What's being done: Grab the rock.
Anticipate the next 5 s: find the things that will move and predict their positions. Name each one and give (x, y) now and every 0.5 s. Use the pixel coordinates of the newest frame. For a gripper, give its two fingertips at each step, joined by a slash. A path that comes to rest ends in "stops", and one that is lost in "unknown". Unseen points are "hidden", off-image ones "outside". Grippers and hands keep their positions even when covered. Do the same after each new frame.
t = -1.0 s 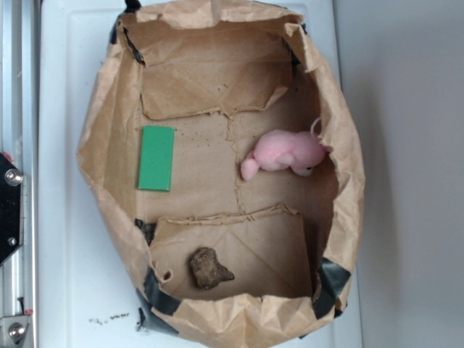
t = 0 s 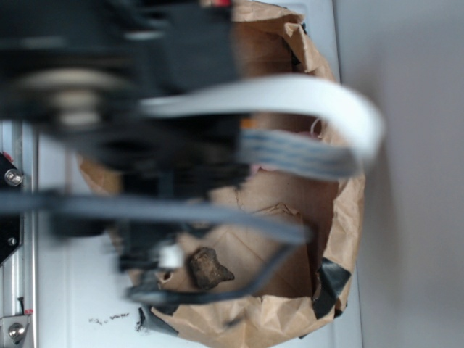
brown rock: (210, 268) (210, 268) (210, 268) (211, 270) (214, 274) (217, 277) hidden hidden hidden hidden hidden
black robot gripper: (163, 138)/(163, 207) (246, 147)/(243, 210) (228, 167)/(225, 225) (218, 182)/(209, 238) (214, 190)/(196, 243) (212, 198)/(187, 249) (220, 210)/(196, 260) (227, 221)/(205, 272) (228, 246)/(210, 291) (228, 254)/(216, 286) (240, 220)/(228, 254)

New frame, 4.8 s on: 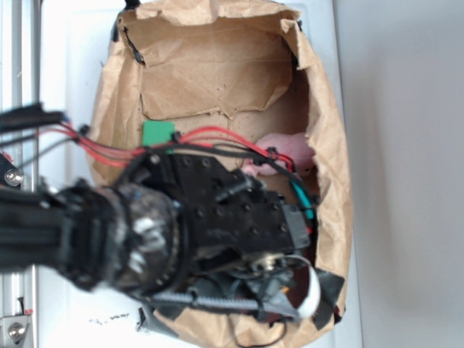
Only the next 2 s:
black robot gripper: (226, 252)/(216, 284) (254, 181)/(242, 217) (257, 144)/(254, 185) (245, 105)/(242, 152) (236, 102)/(232, 149)

